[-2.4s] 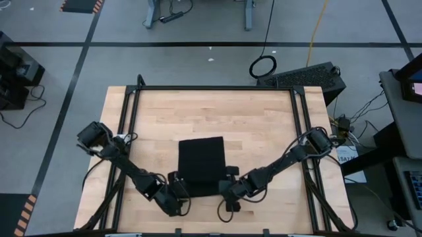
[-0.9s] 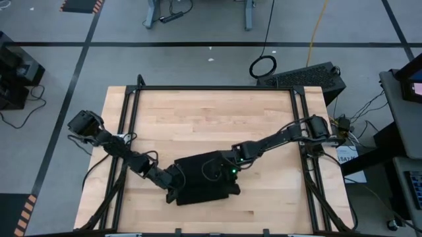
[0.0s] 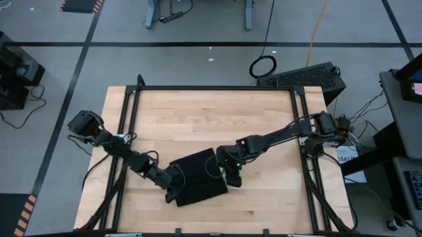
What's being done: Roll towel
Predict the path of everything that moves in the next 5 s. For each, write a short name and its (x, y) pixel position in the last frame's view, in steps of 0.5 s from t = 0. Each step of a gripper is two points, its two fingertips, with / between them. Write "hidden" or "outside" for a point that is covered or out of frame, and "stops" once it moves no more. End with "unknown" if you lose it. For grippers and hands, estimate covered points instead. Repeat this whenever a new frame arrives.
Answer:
black towel: (198, 177) (197, 179) (196, 179) (196, 180) (195, 183) (193, 183) (191, 182) (192, 184) (193, 187) (194, 190) (195, 190)
robot's left gripper: (183, 189)/(183, 193) (177, 195)/(178, 201) (177, 196)/(177, 197) (176, 195)/(177, 196) (177, 205)/(177, 205) (173, 199)/(173, 199) (174, 197)/(174, 198) (174, 197)/(174, 197) (173, 211)/(173, 211) (176, 207)/(176, 207) (176, 207)/(176, 207)
robot's right gripper: (226, 178)/(226, 174) (224, 186)/(222, 181) (222, 190)/(220, 181) (219, 190)/(218, 187) (224, 195)/(224, 195) (215, 181)/(215, 181) (219, 179)/(216, 172) (215, 185)/(213, 178) (225, 196)/(225, 196) (220, 200)/(219, 196) (219, 200)/(217, 193)

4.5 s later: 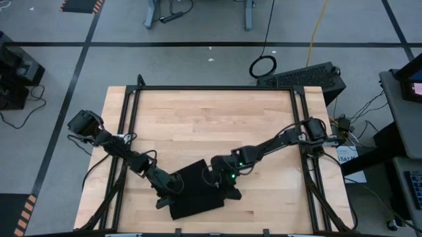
black towel: (194, 190) (195, 190) (201, 189) (203, 189) (201, 189) (199, 189) (198, 190) (200, 187) (200, 186) (200, 186) (203, 179)
robot's left gripper: (176, 207)/(176, 207) (176, 207)/(176, 207) (180, 206)/(180, 206) (181, 202)/(181, 202) (179, 205)/(179, 205) (179, 204)/(179, 204) (178, 202)/(178, 202) (179, 202)/(179, 202) (172, 208)/(174, 211) (180, 185)/(182, 188) (186, 174)/(186, 174)
robot's right gripper: (220, 200)/(219, 196) (219, 200)/(217, 193) (228, 207)/(228, 207) (228, 202)/(228, 202) (225, 199)/(225, 199) (223, 199)/(223, 199) (215, 184)/(215, 184) (218, 179)/(218, 179) (219, 179)/(219, 179) (219, 180)/(219, 180) (221, 176)/(221, 173)

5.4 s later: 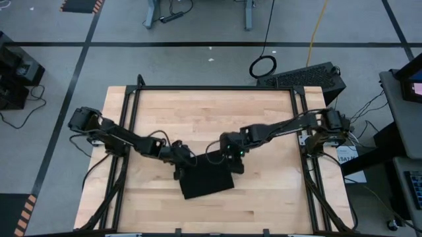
black towel: (206, 174) (206, 174) (206, 174) (206, 173) (207, 171) (210, 181) (212, 194) (210, 189) (212, 189) (213, 193) (212, 194)
robot's left gripper: (190, 163)/(190, 165) (192, 158)/(192, 162) (195, 184)/(194, 192) (197, 188)/(197, 202) (196, 184)/(197, 190) (198, 200)/(199, 201) (199, 202)/(199, 203) (197, 194)/(197, 195) (196, 197)/(197, 197) stops
robot's right gripper: (229, 164)/(229, 156) (225, 189)/(221, 178) (228, 191)/(224, 178) (228, 191)/(225, 180) (226, 183)/(226, 183) (231, 194)/(231, 194) (234, 192)/(234, 192) (232, 189)/(232, 189) (233, 192)/(233, 192) (234, 193)/(234, 193) (237, 197)/(238, 197)

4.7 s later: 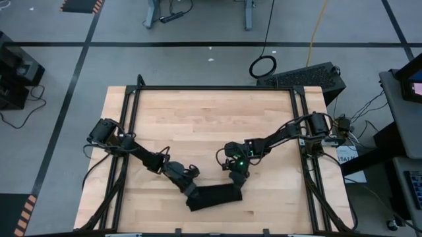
black towel: (214, 196) (212, 193) (215, 186) (216, 184) (216, 184) (216, 185) (216, 184) (216, 184) (217, 181) (216, 189) (214, 190)
robot's left gripper: (200, 201)/(200, 201) (198, 198)/(199, 198) (202, 192)/(202, 192) (203, 190)/(204, 190) (204, 190)/(204, 190) (200, 194)/(203, 195) (198, 185)/(201, 189) (204, 184)/(209, 193) (204, 188)/(206, 192) (197, 191)/(197, 192) (196, 192)/(196, 192)
robot's right gripper: (236, 195)/(236, 195) (235, 197)/(236, 195) (240, 195)/(236, 183) (235, 187)/(232, 177) (234, 183)/(233, 181) (234, 178)/(234, 178) (233, 174)/(233, 174) (232, 171)/(232, 171) (233, 173)/(233, 173) (235, 190)/(235, 190) (233, 186)/(233, 186)

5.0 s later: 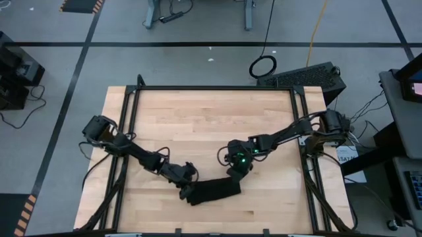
black towel: (214, 190) (214, 188) (214, 187) (213, 186) (212, 186) (212, 186) (212, 186) (212, 186) (212, 179) (211, 173) (210, 173)
robot's left gripper: (196, 192)/(196, 192) (199, 189)/(199, 189) (199, 188)/(199, 188) (198, 188)/(198, 189) (188, 172)/(191, 176) (199, 166)/(201, 172) (206, 186)/(206, 187) (201, 187)/(201, 187) (195, 173)/(195, 173) (190, 152)/(190, 152) (182, 145)/(182, 145)
robot's right gripper: (233, 186)/(233, 186) (241, 177)/(242, 173) (224, 180)/(224, 180) (219, 181)/(219, 181) (220, 181)/(220, 181) (219, 181)/(219, 181) (219, 181)/(219, 181) (219, 181)/(219, 181) (220, 180)/(220, 180) (221, 162)/(221, 162) (235, 144)/(235, 144)

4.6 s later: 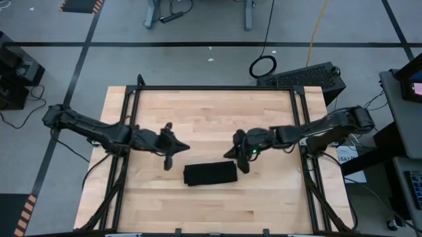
robot's left gripper: (190, 148)/(190, 148) (181, 146)/(181, 146) (184, 146)/(184, 146) (179, 145)/(179, 145) (177, 148)/(177, 148) (172, 149)/(172, 149) (167, 151)/(167, 151) (163, 142)/(163, 142) (164, 139)/(164, 139) (164, 132)/(164, 132) (166, 136)/(166, 136)
robot's right gripper: (224, 157)/(224, 157) (238, 145)/(238, 145) (247, 152)/(247, 152) (251, 150)/(251, 150) (251, 148)/(251, 148) (256, 148)/(256, 148) (261, 147)/(261, 147) (265, 149)/(265, 149) (265, 144)/(265, 144) stops

